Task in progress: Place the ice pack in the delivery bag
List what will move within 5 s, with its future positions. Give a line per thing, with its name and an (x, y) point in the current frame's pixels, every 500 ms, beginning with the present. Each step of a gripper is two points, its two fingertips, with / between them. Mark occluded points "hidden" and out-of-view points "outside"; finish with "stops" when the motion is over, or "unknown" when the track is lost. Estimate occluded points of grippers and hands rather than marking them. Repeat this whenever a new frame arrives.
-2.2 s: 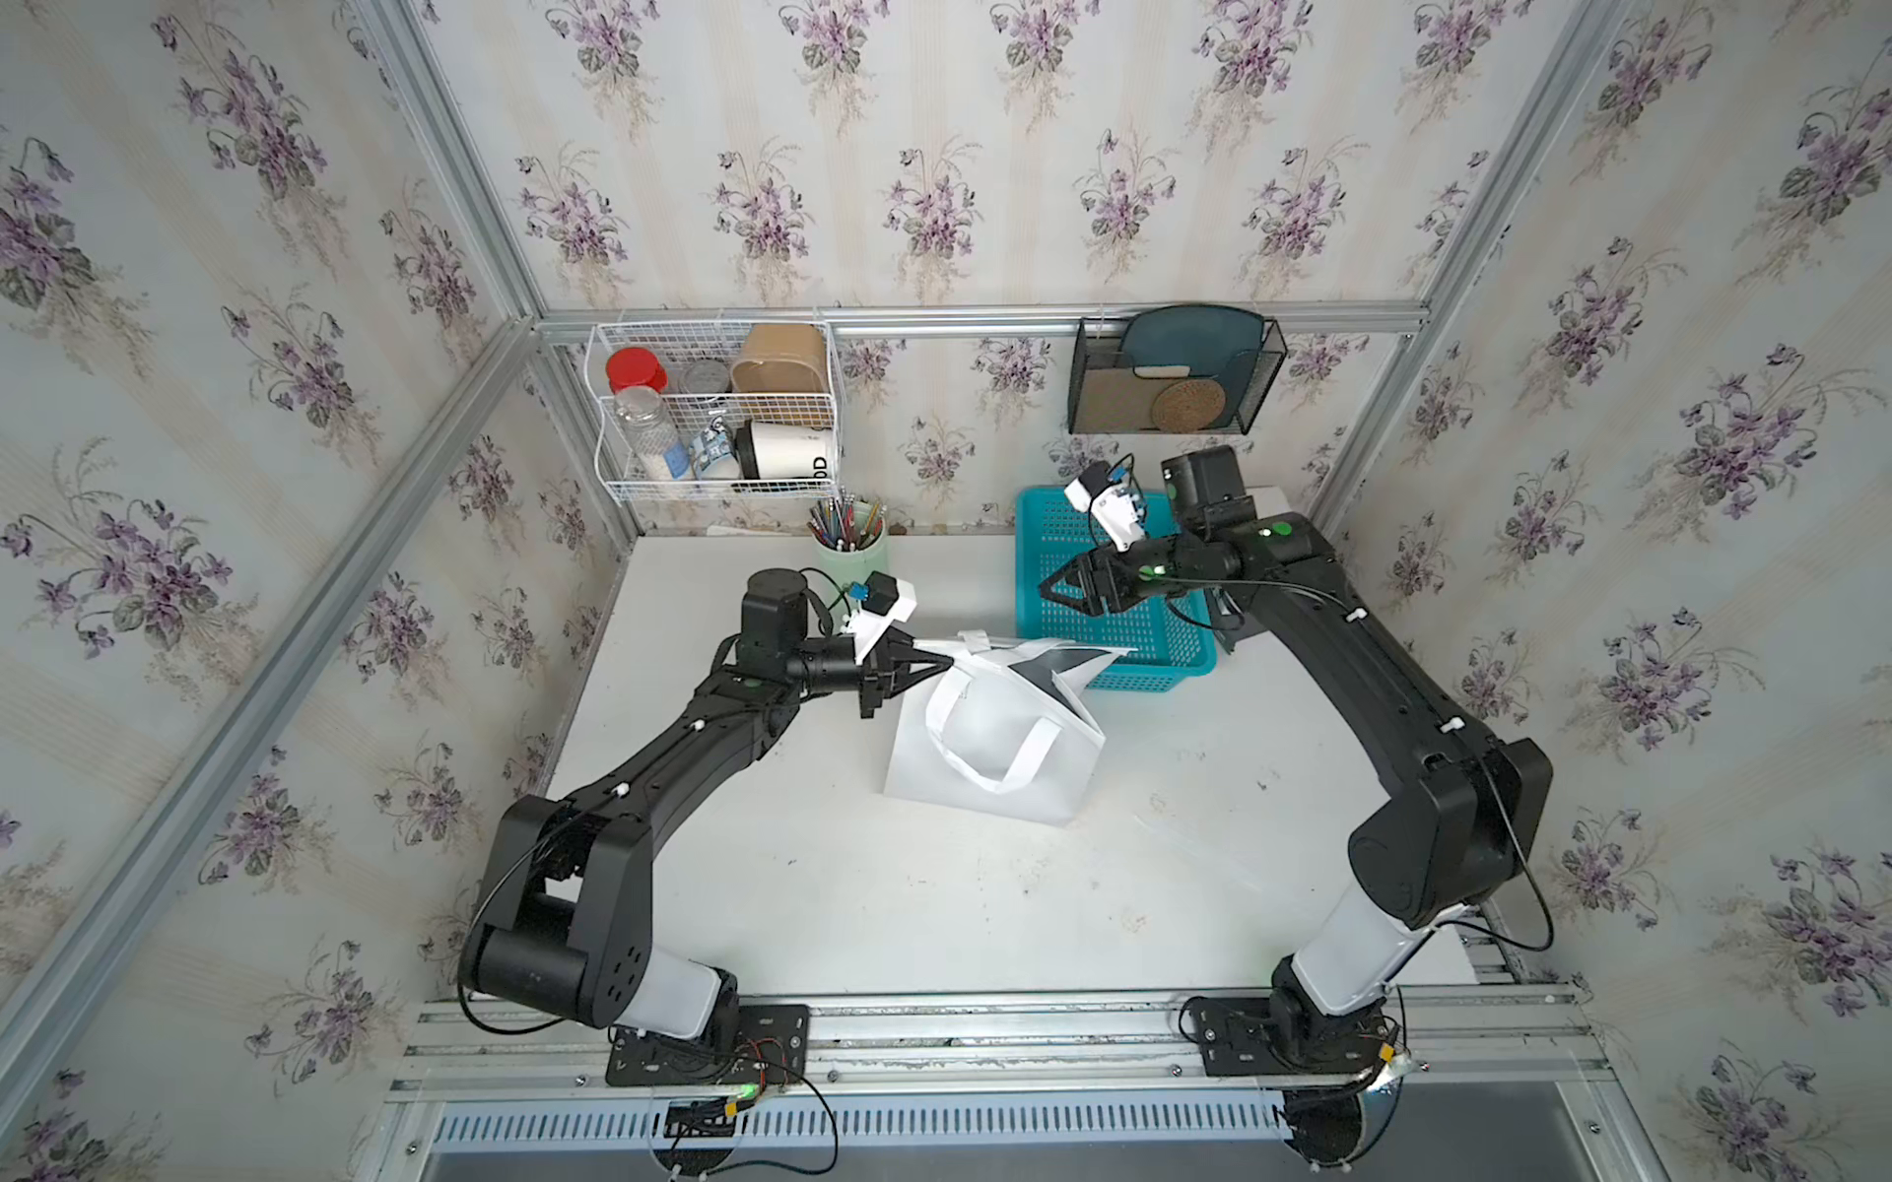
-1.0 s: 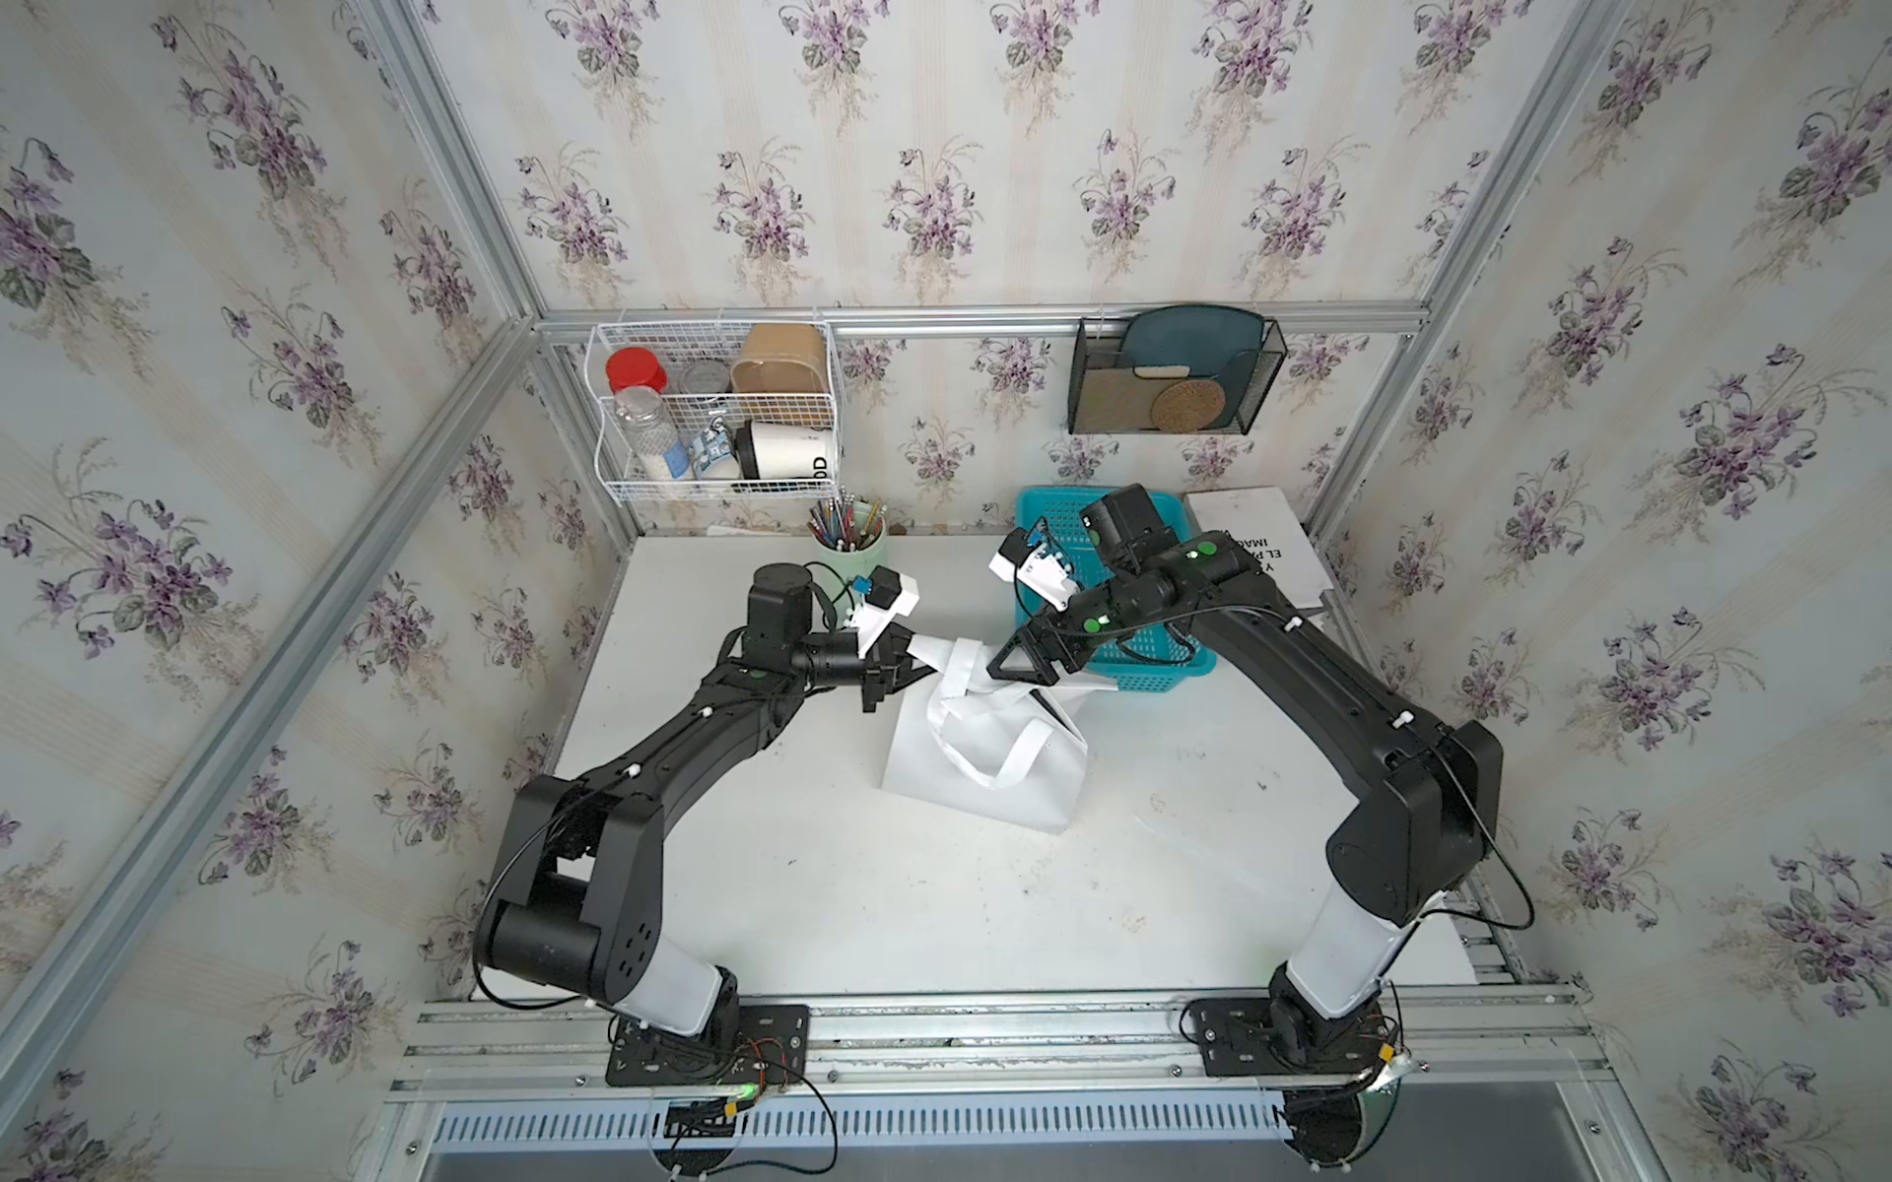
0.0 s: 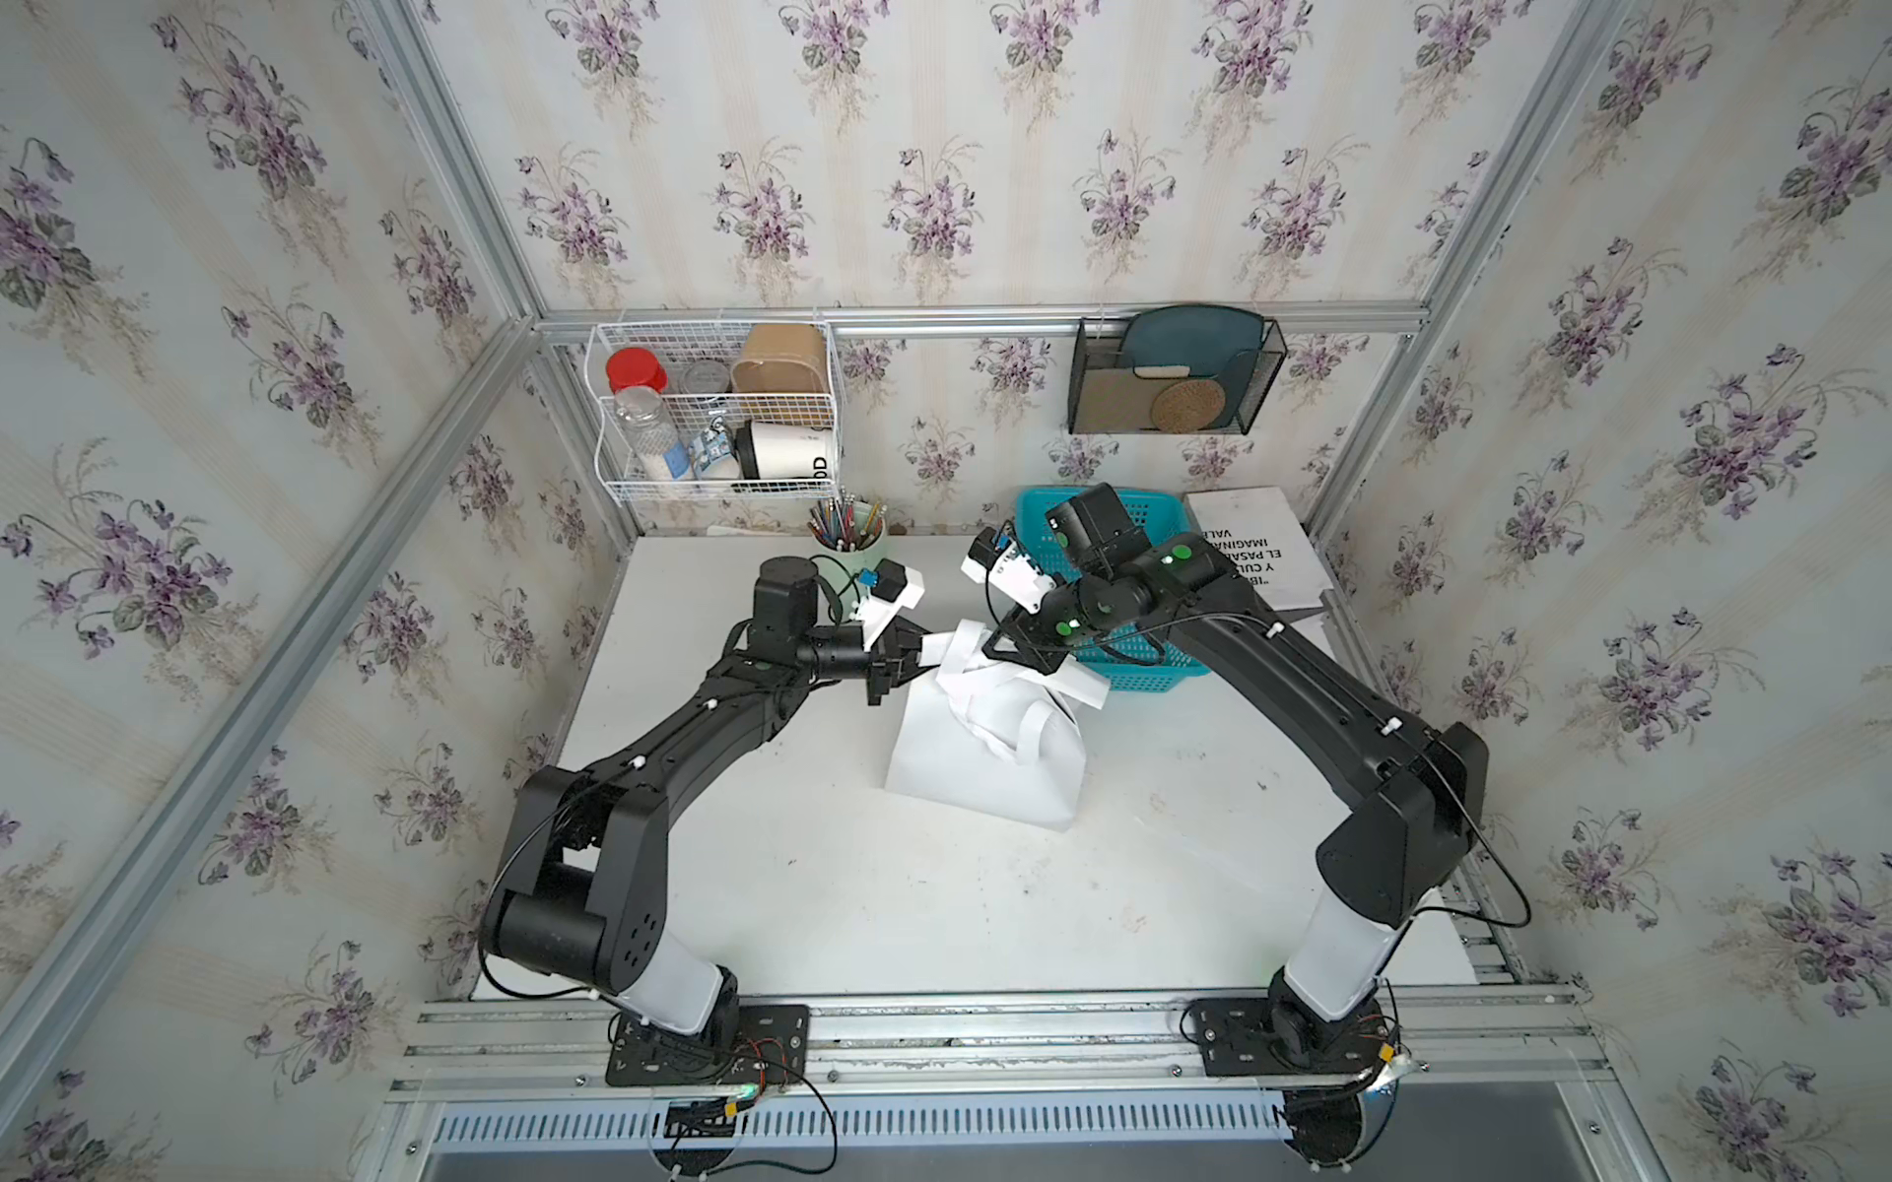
robot's left gripper: (956, 650)/(957, 652) (916, 649)/(928, 680) (915, 636)/(934, 689) (978, 624)/(981, 689) (1032, 663)/(1029, 691) (1054, 647)/(1052, 676) (1071, 641)/(1070, 662) (1065, 644)/(1065, 646) (1054, 664)/(1054, 666) stops
robot's right gripper: (989, 651)/(997, 642) (1013, 645)/(1014, 643) (999, 640)/(1021, 613) (1064, 650)/(1107, 604) (1086, 688)/(1132, 641) (1091, 748)/(1131, 713) (1087, 708)/(1100, 700) (1094, 690)/(1096, 689) (1096, 676)/(1097, 676) (1090, 688)/(1102, 686) (1092, 709)/(1118, 702)

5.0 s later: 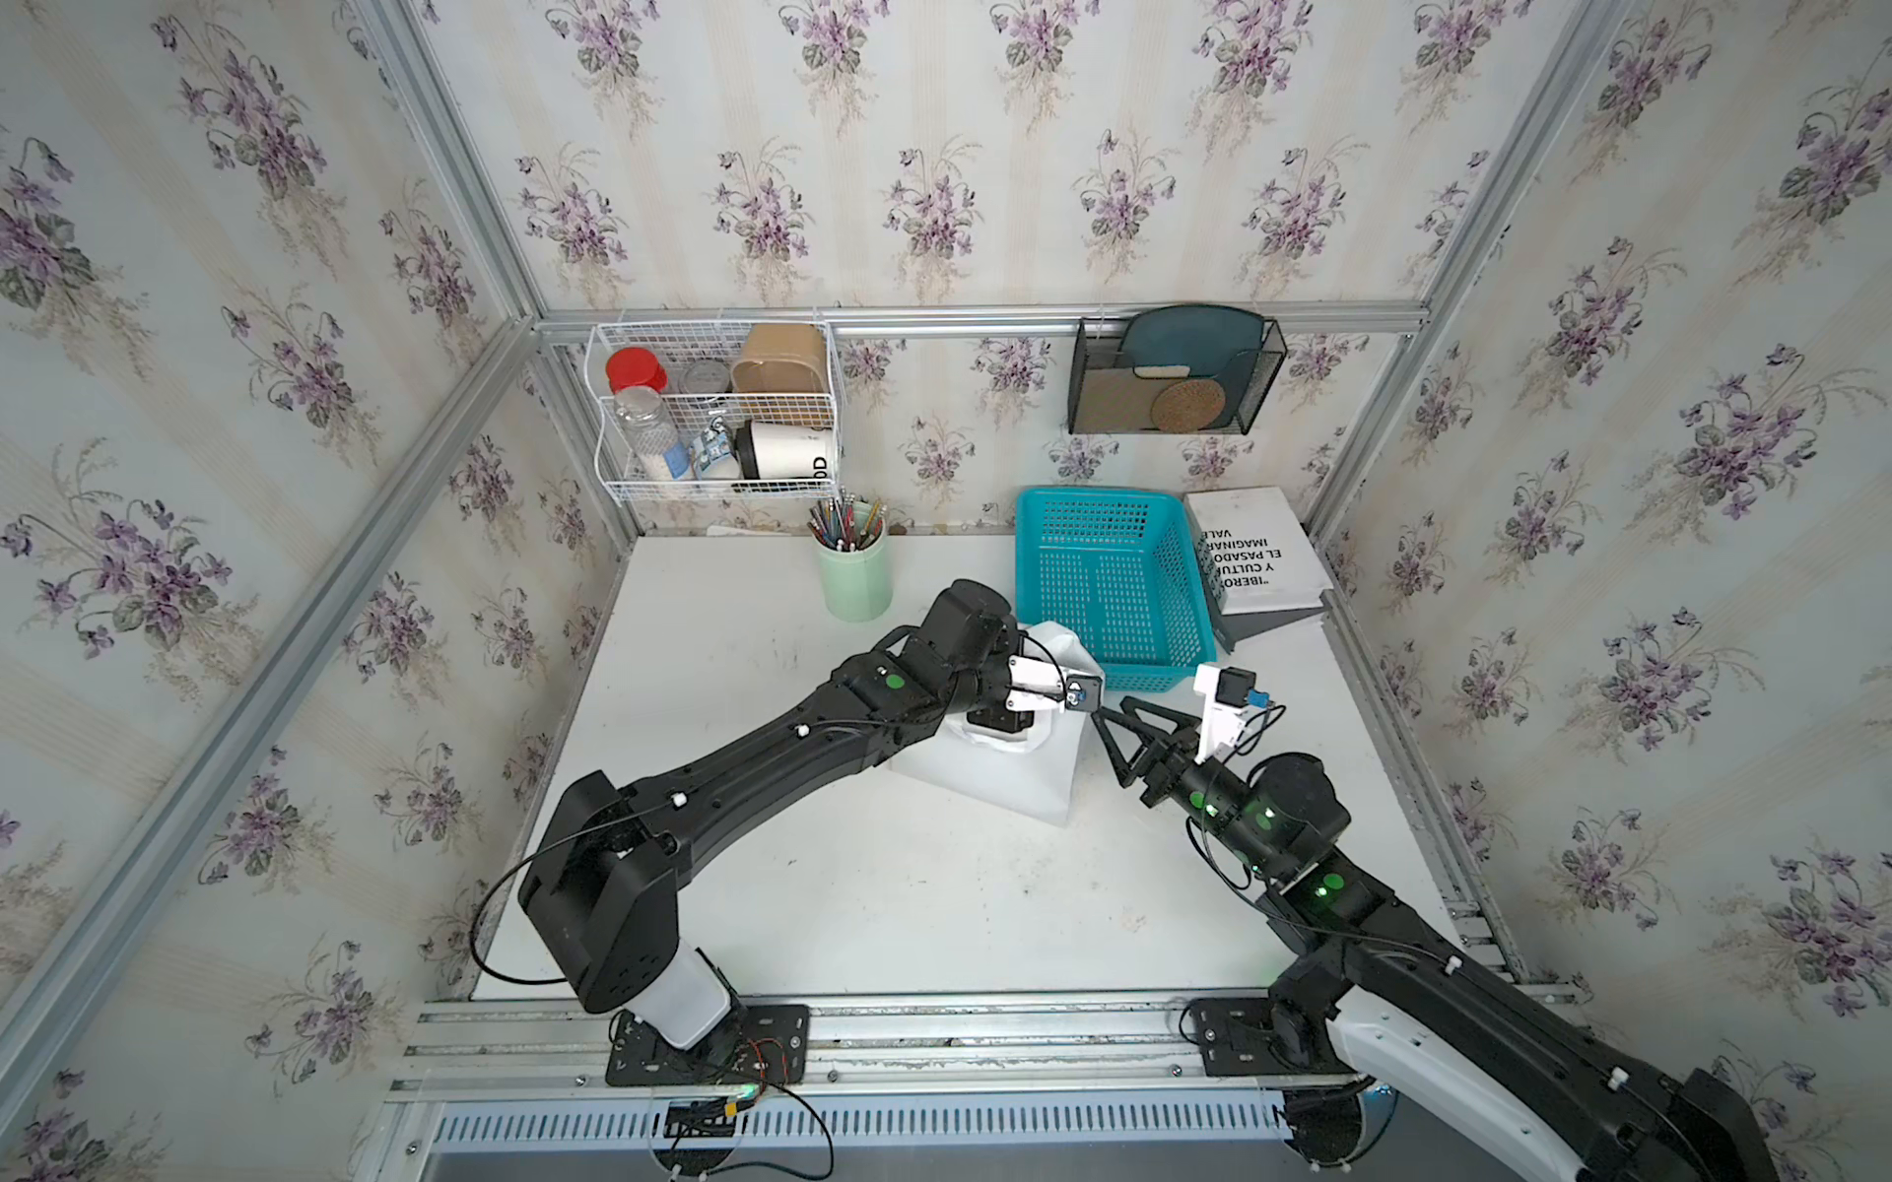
robot's left gripper: (1050, 673)/(1050, 674) (1048, 671)/(1048, 673) (1010, 616)/(1021, 665) (888, 637)/(925, 666) (887, 644)/(922, 672) (809, 552)/(866, 574) (823, 600)/(874, 619) (839, 641)/(885, 660) (836, 665)/(883, 694) (911, 650)/(938, 677) (947, 646)/(956, 657)
robot's right gripper: (1095, 710)/(1123, 702) (1070, 666)/(1082, 671) (1083, 674)/(1085, 674) (1086, 672)/(1087, 672) (1091, 668)/(1093, 668) (1085, 661)/(1106, 658) (1143, 641)/(1186, 621) (1112, 591)/(1164, 562) (996, 654)/(1049, 576) (993, 686)/(1003, 665) (1008, 684)/(1021, 666)

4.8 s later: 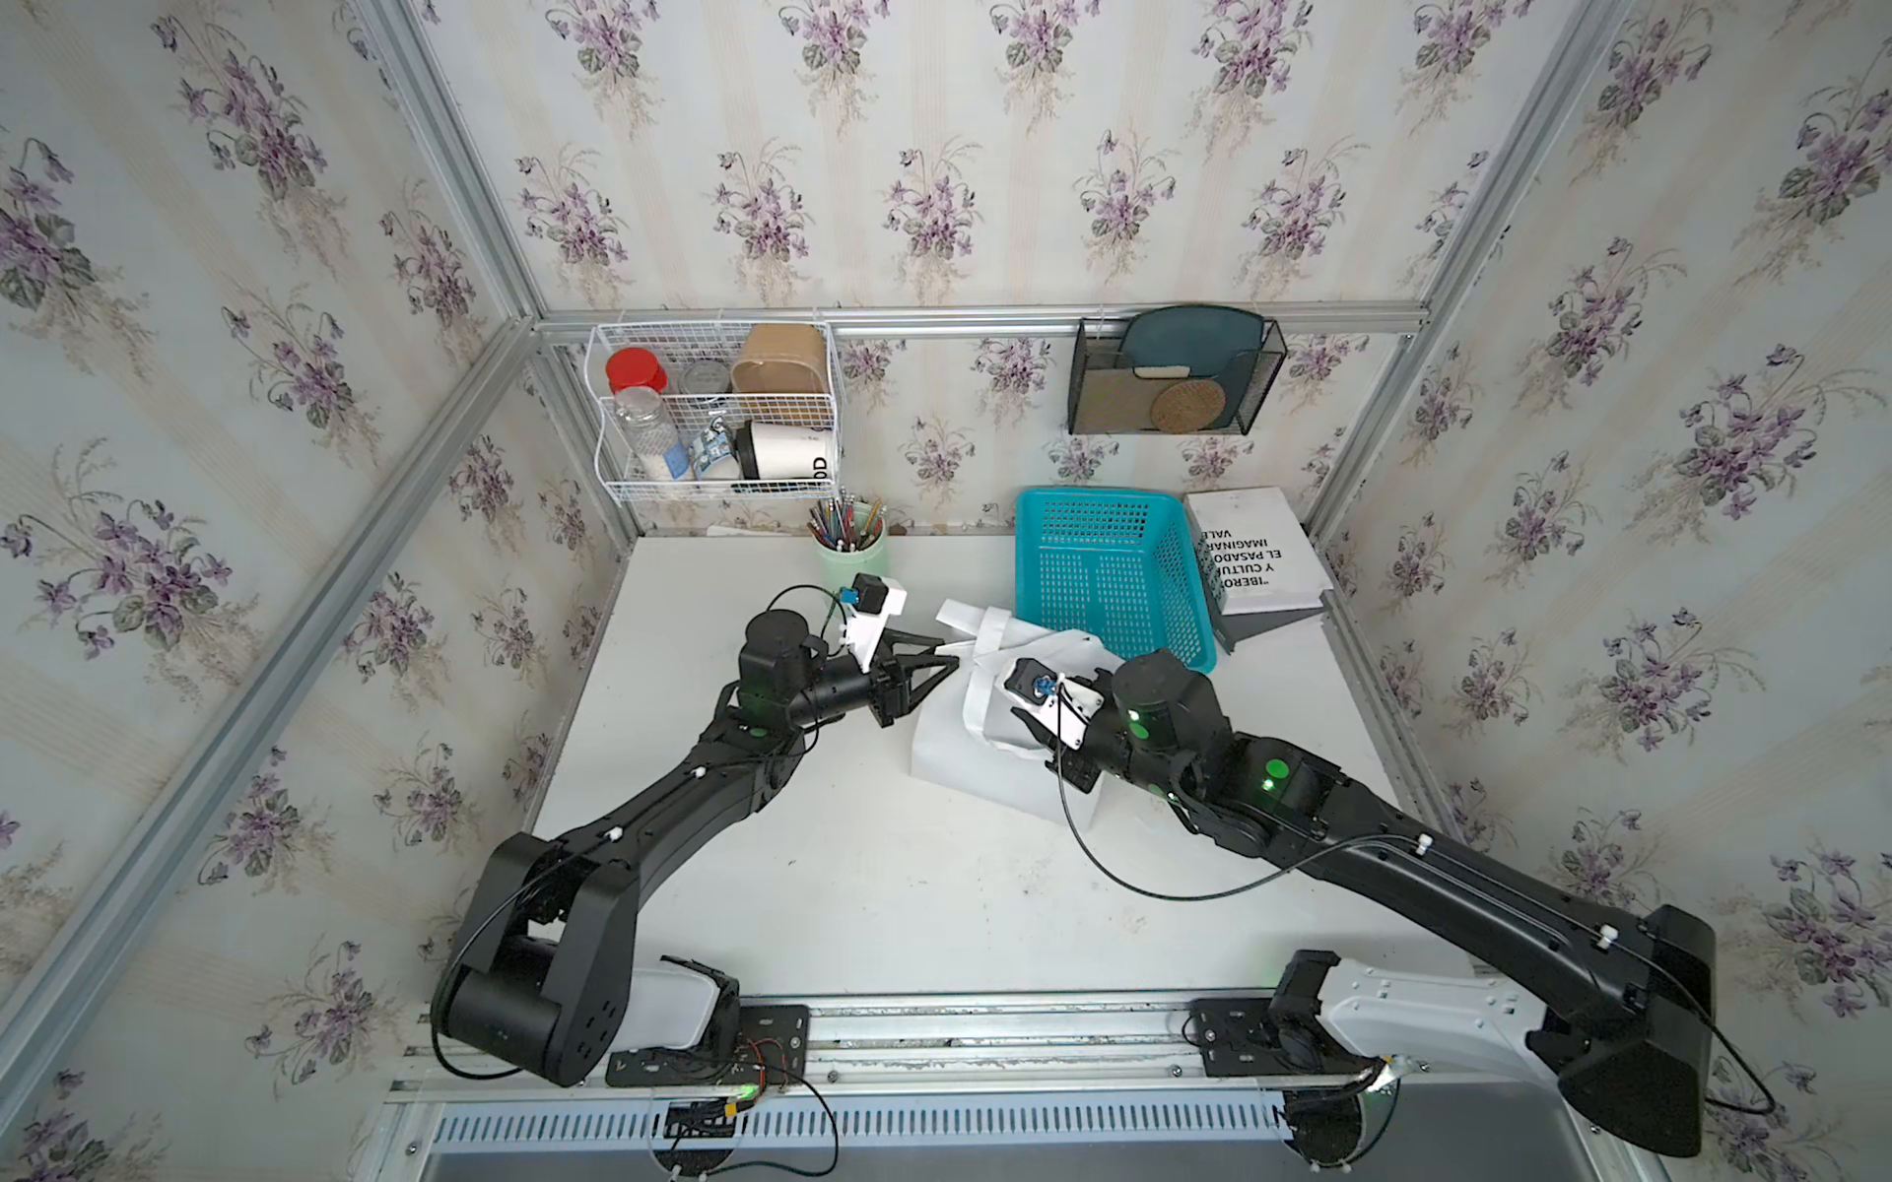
robot's left gripper: (943, 645)/(957, 662) (950, 655)/(952, 657) (949, 651)/(950, 652) (945, 628)/(946, 629) (946, 637)/(947, 637) (934, 635)/(935, 636) (934, 635)/(935, 635) (935, 633)/(936, 634) (935, 634)/(936, 634) (935, 636)/(936, 636) (871, 668)/(893, 690)
robot's right gripper: (1015, 709)/(1025, 690) (1007, 660)/(1027, 635) (997, 625)/(999, 623) (997, 648)/(998, 646) (976, 675)/(986, 657) (992, 702)/(1004, 681) (984, 633)/(989, 625) (951, 573)/(975, 551) (934, 621)/(953, 598) (946, 624)/(947, 622) (948, 634)/(950, 631)

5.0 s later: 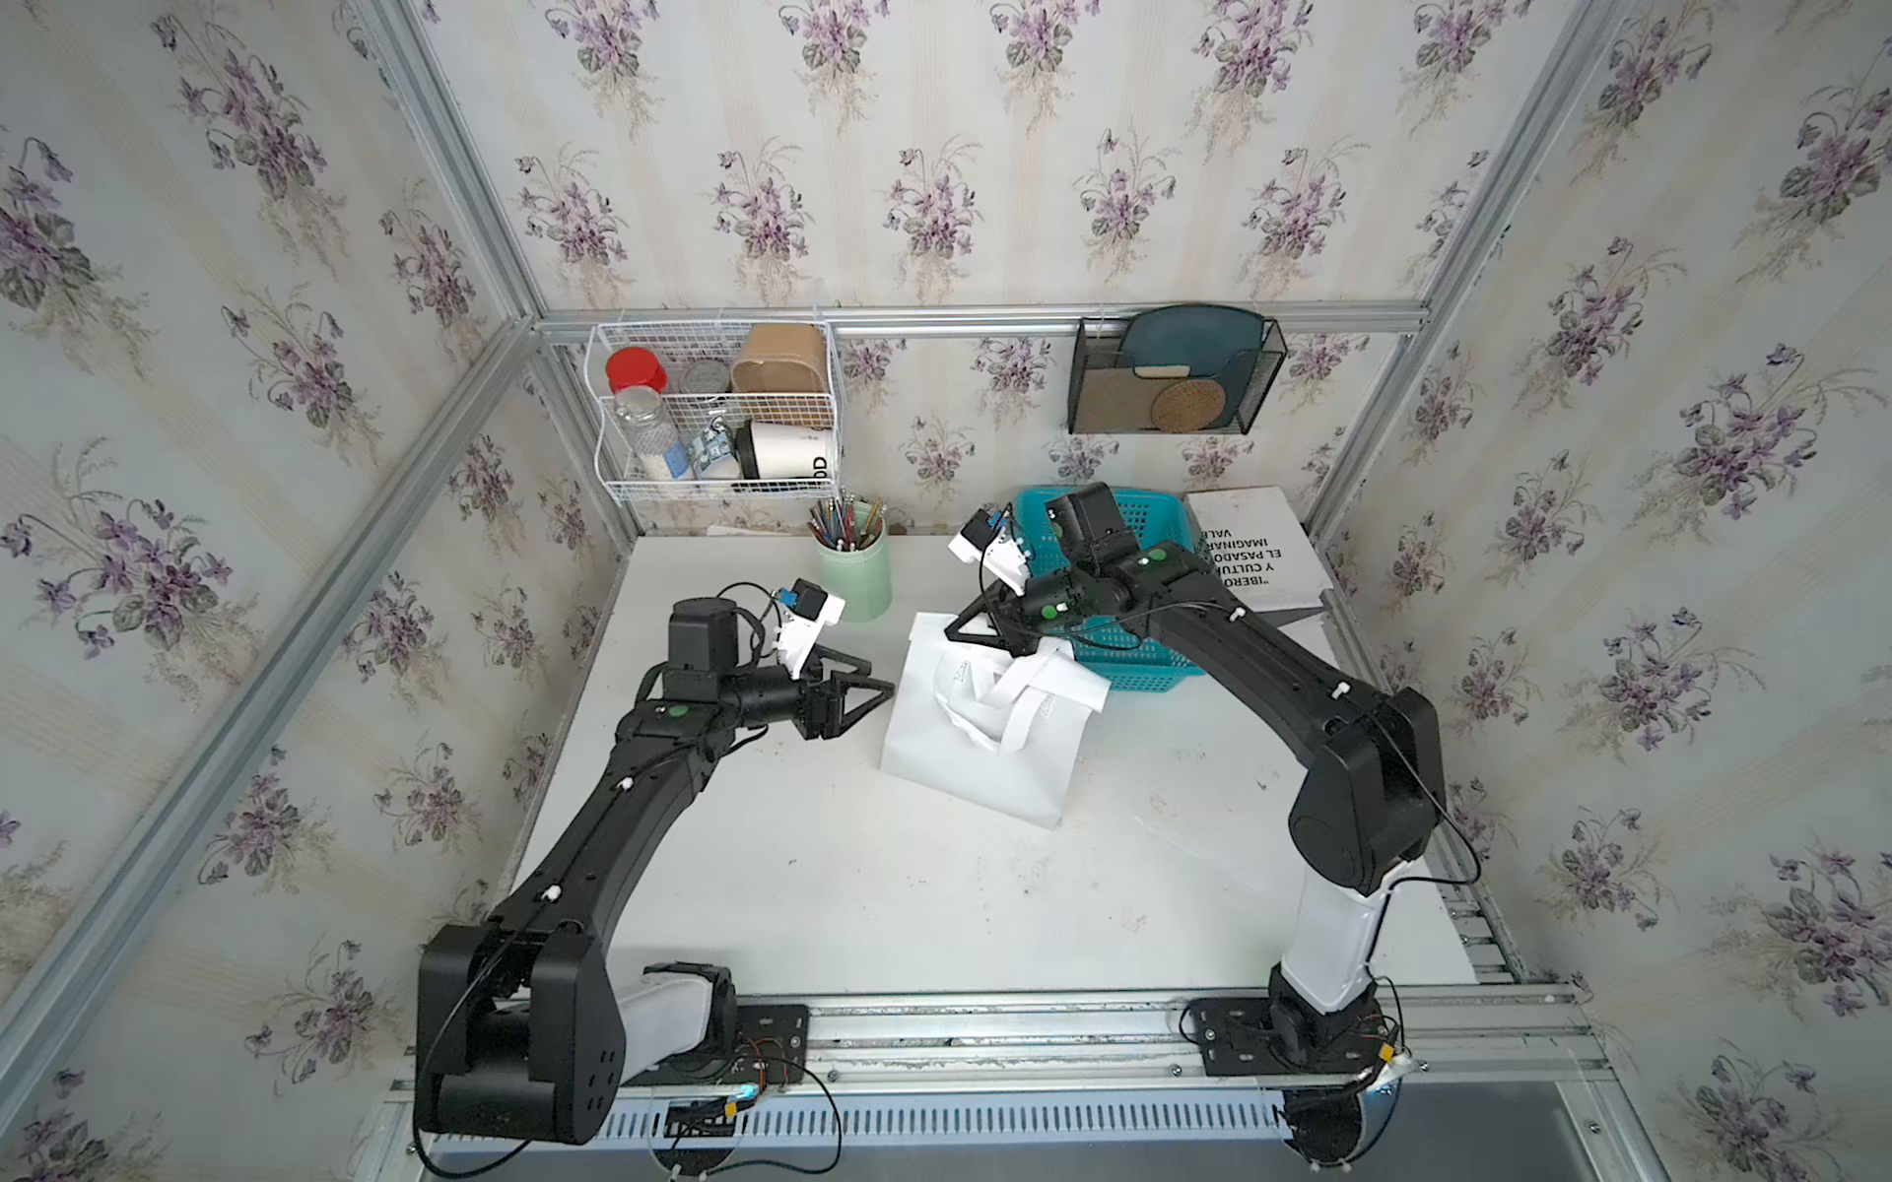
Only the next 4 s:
robot's left gripper: (871, 668)/(893, 690) (906, 612)/(928, 641) (938, 630)/(941, 634) (929, 628)/(930, 629) (931, 626)/(932, 627) (899, 621)/(920, 643) (769, 655)/(832, 663) (703, 705)/(778, 704) (723, 694)/(791, 697)
robot's right gripper: (948, 634)/(950, 631) (1002, 631)/(1025, 594) (990, 654)/(1001, 637) (1004, 650)/(1019, 625) (1039, 653)/(1042, 649) (1047, 675)/(1089, 630) (1226, 613)/(1305, 637) (1232, 707)/(1306, 728) (1219, 679)/(1293, 692)

